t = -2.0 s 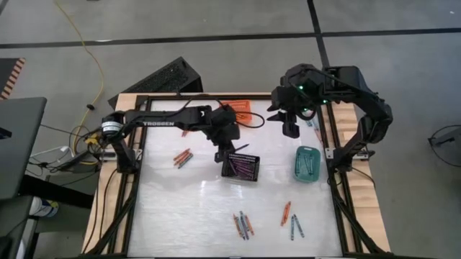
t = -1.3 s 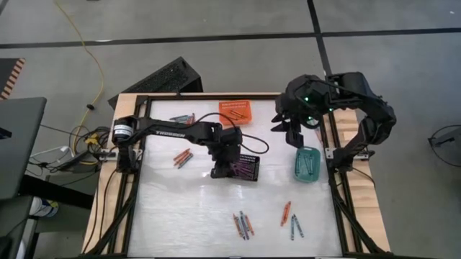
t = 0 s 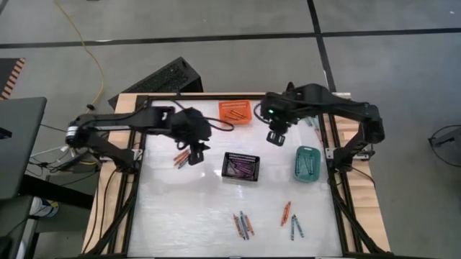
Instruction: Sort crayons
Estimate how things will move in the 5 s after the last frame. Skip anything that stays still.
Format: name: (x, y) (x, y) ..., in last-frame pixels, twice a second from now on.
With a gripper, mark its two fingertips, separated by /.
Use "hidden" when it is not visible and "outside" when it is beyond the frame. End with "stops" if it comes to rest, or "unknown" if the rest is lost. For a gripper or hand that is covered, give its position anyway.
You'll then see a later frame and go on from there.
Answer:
purple crayon: hidden (290, 113) (290, 113) (290, 113) (290, 113) (289, 115) (286, 120) (284, 126) (272, 132) (250, 154) (239, 165)
robot's left gripper: (210, 141)/(210, 148) (201, 148)/(202, 155) (202, 148)/(203, 154) (205, 146)/(207, 153) (204, 148)/(206, 154) (204, 145)/(206, 152) (204, 145)/(206, 151) (204, 143)/(206, 150) (200, 144)/(201, 151) (197, 141)/(198, 147) (196, 140)/(198, 146)
robot's right gripper: (271, 127)/(274, 120) (278, 114)/(281, 110) (288, 112)/(292, 109) (286, 114)/(290, 112) (285, 110)/(289, 107) (289, 116)/(292, 113) (287, 118)/(289, 116) (283, 126)/(283, 126) (276, 125)/(276, 125) (250, 159)/(250, 159) (241, 175)/(241, 175)

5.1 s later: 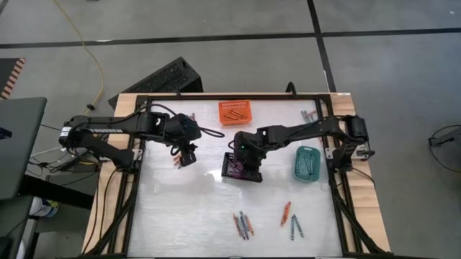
robot's left gripper: (196, 140)/(198, 146) (196, 139)/(198, 146) (197, 139)/(198, 146) (188, 139)/(191, 144) (174, 151)/(176, 156) (175, 153)/(177, 158) (178, 151)/(180, 156) (175, 153)/(178, 158) (177, 152)/(179, 157) (177, 152)/(179, 157) (173, 156)/(174, 157)
robot's right gripper: (242, 175)/(242, 175) (241, 171)/(241, 170) (241, 171)/(240, 168) (241, 167)/(241, 164) (244, 159)/(244, 155) stops

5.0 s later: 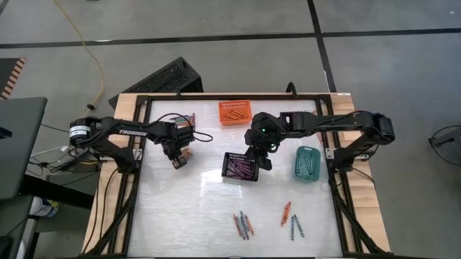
orange crayon: (181, 153) (183, 149) (200, 141) (218, 122) (231, 109) (233, 112) stops
robot's left gripper: (173, 156)/(174, 157) (177, 150)/(177, 150) (195, 144)/(195, 144) (223, 122)/(223, 122) (231, 112)/(231, 112) (232, 114)/(233, 115) (231, 113)/(231, 115) (234, 114)/(235, 118) (235, 124)/(236, 128) (230, 142)/(230, 146) (227, 145)/(227, 150)
robot's right gripper: (245, 160)/(244, 156) (245, 159)/(245, 156) (247, 160)/(247, 157) (239, 147)/(239, 143) (250, 151)/(251, 147) (267, 168)/(267, 164) (274, 177)/(274, 173) (288, 196)/(286, 192) (296, 209)/(292, 204) (292, 207)/(287, 201) (293, 209)/(288, 205)

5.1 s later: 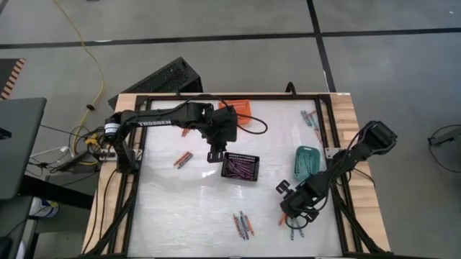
orange crayon: (283, 216) (271, 210) (266, 199) (264, 189) (261, 181) stops
orange crayon: (287, 212) (286, 212) (287, 212) (284, 194) (258, 155) (241, 126) (233, 113) (237, 113) stops
robot's left gripper: (227, 145)/(226, 150) (227, 145)/(226, 150) (225, 146)/(224, 151) (224, 141)/(224, 146) (217, 144)/(217, 149) (210, 137)/(211, 143) (197, 147)/(199, 151) (192, 147)/(194, 152) stops
robot's right gripper: (292, 209)/(288, 205) (294, 207)/(293, 206) (295, 207)/(295, 207) (288, 191)/(288, 191) (261, 154)/(261, 154) (242, 126)/(242, 126) (237, 115)/(237, 115) (241, 113)/(241, 113) (240, 115)/(242, 110) (244, 125)/(244, 120) (254, 147)/(252, 141)

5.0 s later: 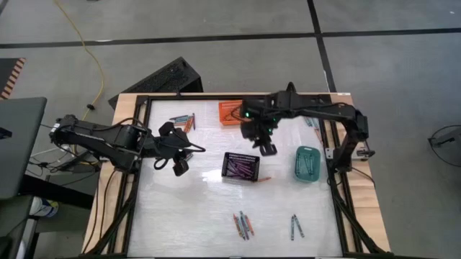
orange crayon: (261, 181) (261, 181) (261, 181) (261, 181) (261, 181) (261, 181) (261, 182) (264, 187) (270, 189) (243, 144) (232, 119)
robot's right gripper: (254, 147)/(252, 141) (269, 170)/(266, 165) (272, 182)/(269, 177) (267, 185)/(264, 180) (264, 187)/(262, 182) (264, 178)/(262, 174) (263, 181)/(262, 178) (267, 187)/(267, 187) (272, 188)/(272, 188) (245, 145)/(245, 145) (233, 122)/(233, 122)

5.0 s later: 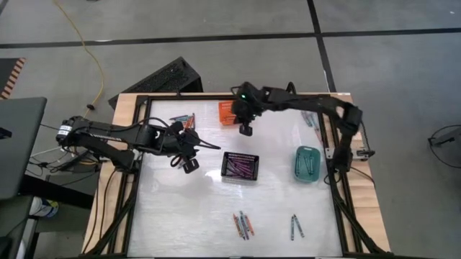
robot's left gripper: (198, 145)/(199, 150) (197, 145)/(199, 150) (197, 145)/(198, 149) (188, 145)/(190, 150) (173, 152)/(176, 156) (165, 156)/(168, 160) (161, 160)/(163, 164) (160, 163)/(162, 167) (162, 163)/(164, 166) (166, 164)/(168, 167) (171, 161)/(172, 165)
robot's right gripper: (233, 122)/(233, 122) (232, 110)/(232, 110) (236, 112)/(236, 111) (236, 113)/(237, 110) (241, 109)/(241, 105) (255, 118)/(256, 113) (271, 132)/(271, 127) (277, 136)/(277, 131) (278, 137)/(277, 132) (278, 136)/(277, 131) (277, 140)/(277, 135)

